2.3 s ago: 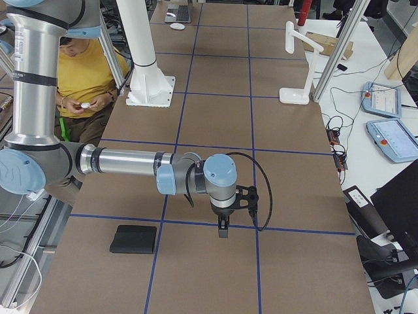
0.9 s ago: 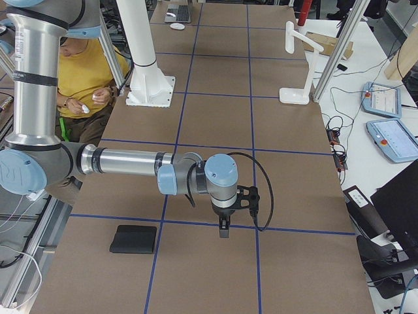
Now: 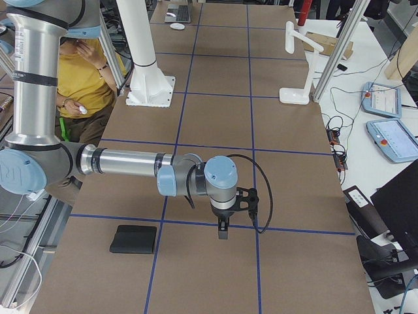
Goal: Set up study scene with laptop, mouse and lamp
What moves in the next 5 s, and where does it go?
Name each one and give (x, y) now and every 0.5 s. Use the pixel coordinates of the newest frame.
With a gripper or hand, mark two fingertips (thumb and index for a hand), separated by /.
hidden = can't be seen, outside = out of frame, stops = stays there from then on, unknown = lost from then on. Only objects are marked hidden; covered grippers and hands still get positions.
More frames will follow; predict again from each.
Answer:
hand on the left: (82, 106)/(82, 113) (82, 106)/(82, 113) (82, 106)/(82, 113) (81, 106)/(81, 113) (81, 107)/(81, 114) (81, 107)/(81, 114) (81, 107)/(81, 114) (79, 105)/(80, 113) (75, 102)/(79, 110) (73, 100)/(77, 109) outside
hand on the right: (78, 44)/(76, 41) (78, 45)/(76, 41) (78, 46)/(76, 41) (79, 46)/(77, 41) (79, 45)/(78, 41) (81, 46)/(80, 41) (81, 45)/(80, 41) (82, 61)/(81, 61) (85, 92)/(85, 100) (87, 99)/(85, 106) (87, 99)/(84, 105)

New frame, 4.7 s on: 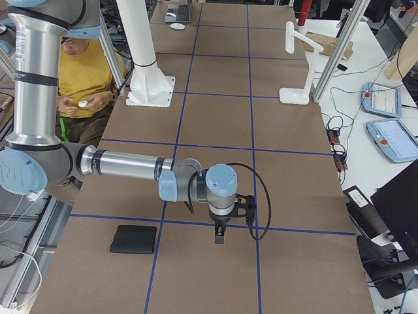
grey open laptop: (181, 11) (185, 10) (195, 8) (206, 6) (216, 5) (238, 9) (244, 23) (250, 37) (252, 51) (251, 63) (250, 76)
small white handheld device: (83, 104) (81, 102) (80, 100) (81, 99) (83, 98) (85, 94) (84, 95) (83, 96) (83, 98) (83, 101) (82, 104)
hand on the left: (72, 99)/(76, 109) outside outside outside outside (77, 92)/(80, 97) (77, 94)/(81, 99) (78, 95)/(81, 102) (78, 97)/(82, 104) (78, 100)/(82, 107) (78, 103)/(82, 109)
hand on the right: (88, 101)/(85, 107) (86, 98)/(84, 104) (85, 96)/(83, 102) (86, 95)/(84, 101) (87, 95)/(85, 100) (89, 90)/(88, 96) (88, 91)/(88, 98) (88, 92)/(87, 99) (86, 85)/(85, 90) (84, 67)/(82, 68) (81, 50)/(79, 46)
robot's left gripper: outside outside outside outside outside outside outside outside (263, 19)/(264, 19) (263, 35)/(263, 35) (262, 46)/(263, 46)

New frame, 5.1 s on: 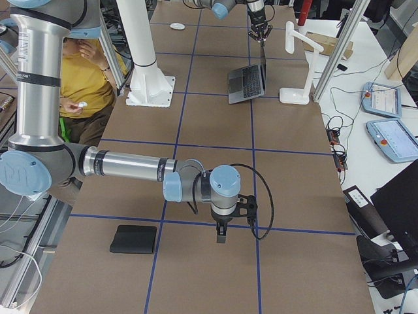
grey open laptop: (250, 79) (252, 83) (253, 87) (255, 90) stops
small white handheld device: (82, 105) (82, 105) (82, 105) (82, 105) (82, 104) (82, 104) (82, 104) (83, 105) (86, 109) (89, 113) (91, 115)
hand on the right: (80, 45)/(78, 41) (80, 45)/(78, 41) (80, 45)/(78, 41) (80, 45)/(78, 41) (81, 45)/(80, 41) (82, 45)/(81, 41) (84, 64)/(82, 62) (86, 94)/(84, 98) (90, 106)/(89, 112) (92, 109)/(91, 116) (93, 111)/(92, 118)
robot's left gripper: (262, 48)/(263, 48) (264, 58)/(265, 58) (265, 63)/(266, 63) (267, 65)/(267, 65) (264, 66)/(268, 64) (257, 63)/(272, 57) (245, 49)/(258, 44) (236, 39)/(244, 40) (231, 28)/(234, 34) (234, 10)/(232, 17) outside/(232, 1)
robot's right gripper: (222, 215)/(221, 238) (222, 215)/(221, 239) (222, 215)/(221, 238) (222, 215)/(221, 238) (222, 214)/(221, 238) (222, 214)/(221, 237) (222, 214)/(221, 238) (222, 215)/(221, 238) (227, 211)/(228, 234) (223, 203)/(225, 226) (203, 209)/(204, 232)

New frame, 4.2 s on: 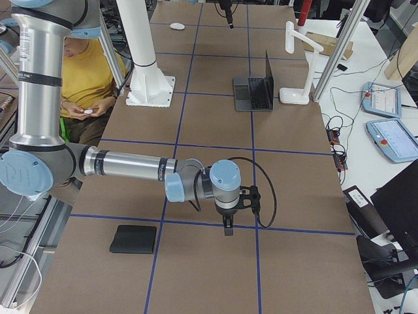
small white handheld device: (88, 111) (90, 114) (91, 116) (93, 118) (93, 118) (93, 118) (94, 118) (98, 118) (103, 118) (107, 118) hidden
hand on the left: (84, 111)/(89, 115) outside outside outside outside (54, 53)/(52, 48) stops
hand on the right: (91, 108)/(91, 114) (92, 110)/(91, 117) (93, 112)/(92, 119) (94, 114)/(93, 121) (94, 114)/(93, 121) (95, 114)/(93, 122) (95, 114)/(94, 122) (99, 113)/(98, 121) (103, 113)/(102, 120) (107, 113)/(106, 119) outside
robot's left gripper: (232, 23)/(232, 29) (235, 3)/(232, 10) outside outside outside outside outside stops
robot's right gripper: (227, 207)/(229, 230) (218, 203)/(219, 226) (192, 219)/(196, 242) (197, 220)/(201, 245) (202, 224)/(199, 250) (196, 237)/(191, 264) (195, 234)/(191, 261) (178, 242)/(169, 269) (183, 244)/(174, 271) (192, 249)/(174, 272) (202, 246)/(178, 258)

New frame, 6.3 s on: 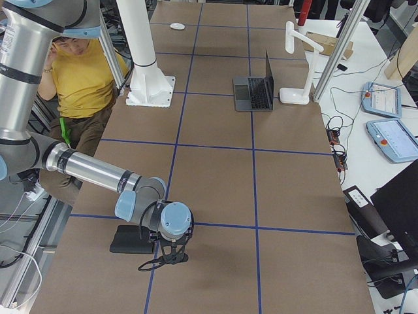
black mouse pad: (133, 239) (133, 239) (133, 239) (133, 239) (133, 239) (133, 239) (133, 239) (136, 237) (142, 233) (148, 229) (168, 218)
robot's right gripper: (181, 238)/(158, 240) (169, 243)/(146, 244) (158, 249)/(136, 250) (157, 248)/(136, 248) (156, 247)/(135, 248) (153, 248)/(135, 249) (152, 248)/(136, 250) (149, 248)/(141, 249) (146, 247)/(146, 247) (155, 238)/(155, 238) (180, 222)/(180, 222)

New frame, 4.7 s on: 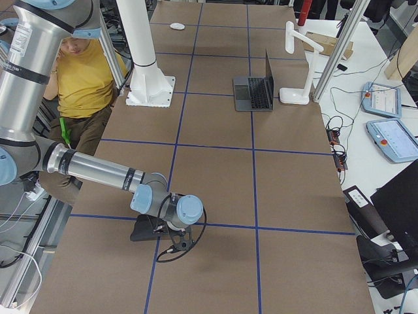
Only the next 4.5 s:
black mouse pad: (150, 228) (182, 210) (214, 193) (246, 176) (246, 153) (245, 141) (244, 135) (245, 136) (246, 139) (248, 142)
hand on the left: (60, 54)/(58, 47) (59, 53)/(57, 45) (59, 51)/(55, 43) (58, 50)/(54, 41) (64, 53)/(53, 41) (65, 54)/(52, 41) (64, 54)/(51, 41) (62, 54)/(50, 42) stops
robot's right gripper: (164, 231)/(164, 231) (196, 213)/(196, 213) (230, 189)/(230, 189) (248, 158)/(248, 158) (250, 132)/(250, 132) (247, 123)/(247, 123) (249, 122)/(249, 122) (255, 130)/(254, 130) (258, 132)/(258, 132) (261, 137)/(261, 137)

